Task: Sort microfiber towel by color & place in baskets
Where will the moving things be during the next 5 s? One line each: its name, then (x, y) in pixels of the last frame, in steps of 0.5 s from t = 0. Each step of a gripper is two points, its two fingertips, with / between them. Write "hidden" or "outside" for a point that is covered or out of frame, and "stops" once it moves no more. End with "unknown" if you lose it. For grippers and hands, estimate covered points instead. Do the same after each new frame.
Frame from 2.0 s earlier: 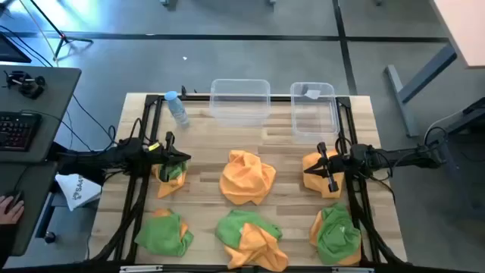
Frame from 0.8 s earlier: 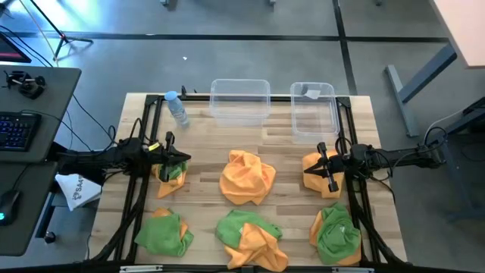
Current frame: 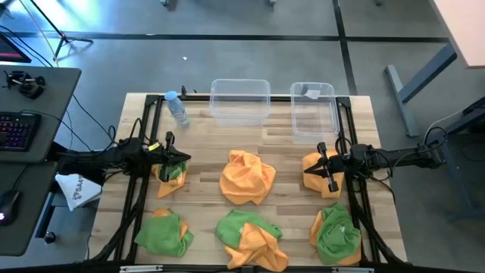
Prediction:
robot's right gripper: (304, 172)/(304, 172) (304, 172)/(304, 172) (304, 172)/(304, 172) (304, 172)/(304, 172) (304, 172)/(304, 172) (303, 169)/(303, 169) (306, 154)/(306, 154) (293, 153)/(293, 153) (291, 159)/(291, 159) (275, 167)/(275, 167) (267, 179)/(271, 174)

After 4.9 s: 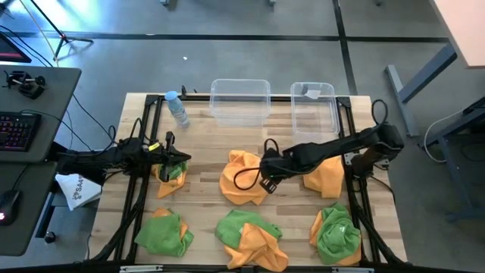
orange microfiber towel: (247, 178) (247, 178) (247, 178) (247, 178) (247, 178) (258, 163) (284, 130) (309, 96) (309, 106) (310, 114) (311, 120)
robot's right gripper: (270, 176)/(273, 172) (254, 185)/(259, 179) (260, 181)/(266, 175) (258, 185)/(263, 179) (255, 182)/(255, 181) (257, 157)/(257, 157) (284, 119)/(284, 119) (322, 76)/(322, 76) (322, 80)/(322, 80) (312, 105)/(312, 105) (312, 112)/(316, 109)

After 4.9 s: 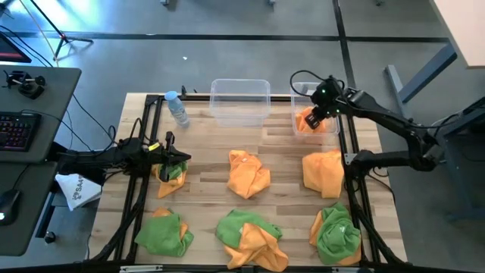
orange microfiber towel: (248, 174) (248, 174) (248, 174) (248, 174) (248, 174) (248, 174) (248, 174) (248, 174) (249, 167) (252, 157) (255, 146)
robot's left gripper: (191, 158)/(191, 158) (191, 158)/(191, 158) (191, 158)/(191, 158) (191, 157)/(191, 157) (190, 153)/(190, 153) (216, 157)/(216, 157) (244, 169)/(244, 169) (240, 175)/(241, 177) (236, 178)/(240, 180) (240, 178)/(240, 178) (255, 130)/(255, 130)
robot's right gripper: (312, 113)/(314, 111) (314, 107)/(319, 105) (300, 127)/(301, 127) (293, 159)/(293, 159) (292, 165)/(292, 165) (293, 169)/(293, 169) (309, 178)/(309, 178) (318, 179)/(318, 179) (320, 181)/(320, 181) (320, 181)/(320, 181) (318, 176)/(318, 176)

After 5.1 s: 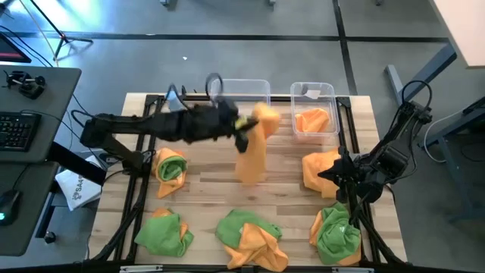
orange microfiber towel: (255, 144) (291, 96) (308, 87) (313, 98) (313, 115) (312, 120) stops
robot's left gripper: (259, 117)/(259, 117) (295, 74)/(295, 74) (311, 56)/(311, 56) (315, 77)/(315, 77) (312, 107)/(312, 107) (312, 107)/(315, 111) (303, 114)/(304, 116) (285, 136)/(285, 136) (251, 155)/(251, 155) (220, 171)/(220, 171) (200, 173)/(200, 173)
robot's right gripper: (318, 175)/(318, 175) (316, 168)/(316, 168) (314, 159)/(314, 159) (314, 158)/(314, 158) (314, 158)/(314, 158) (314, 158)/(314, 158) (314, 162)/(314, 162) (315, 165)/(315, 165) (316, 171)/(316, 171) (309, 176)/(309, 176) (284, 184)/(284, 184)

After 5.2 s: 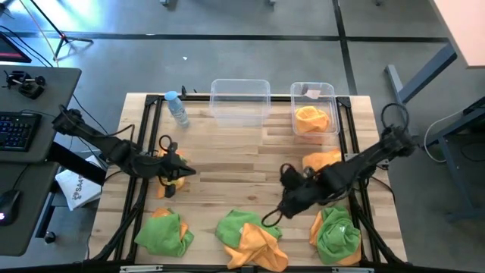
green microfiber towel: (337, 234) (337, 234) (337, 234) (337, 234) (337, 234) (330, 229) (306, 214) (299, 200) (296, 183) (284, 152) (252, 126)
orange microfiber towel: (334, 238) (334, 238) (334, 238) (334, 238) (334, 238) (328, 235) (299, 221) (293, 218) stops
robot's right gripper: (287, 195)/(287, 195) (313, 229)/(313, 229) (334, 242)/(340, 239) (339, 249)/(343, 241) (336, 246)/(338, 241) (330, 232)/(330, 232) (316, 215)/(316, 215) (320, 211)/(320, 211) (314, 171)/(314, 171) (298, 147)/(298, 147) (260, 96)/(260, 96)

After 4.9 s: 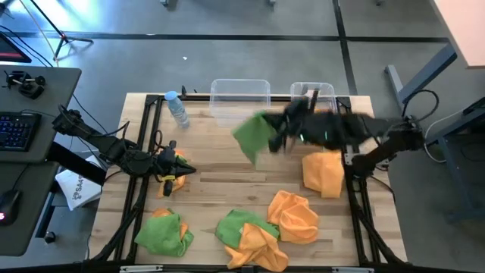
green microfiber towel: (255, 136) (239, 89) (236, 97) (240, 104) (241, 108) stops
robot's left gripper: (196, 170)/(196, 170) (196, 163)/(196, 163) (196, 155)/(196, 155) (196, 151)/(196, 151) (196, 151)/(196, 151) (196, 154)/(196, 154) (196, 154)/(196, 154) (197, 160)/(197, 160) (198, 166)/(198, 166) (206, 178)/(206, 178) (221, 181)/(221, 181)
robot's right gripper: (263, 111)/(263, 111) (238, 79)/(238, 79) (244, 79)/(244, 79) (236, 93)/(236, 93) (239, 98)/(239, 98) (242, 93)/(243, 92) (243, 93)/(249, 91) (256, 112)/(257, 110) (269, 156)/(269, 156) (281, 182)/(281, 182) (296, 179)/(296, 179)

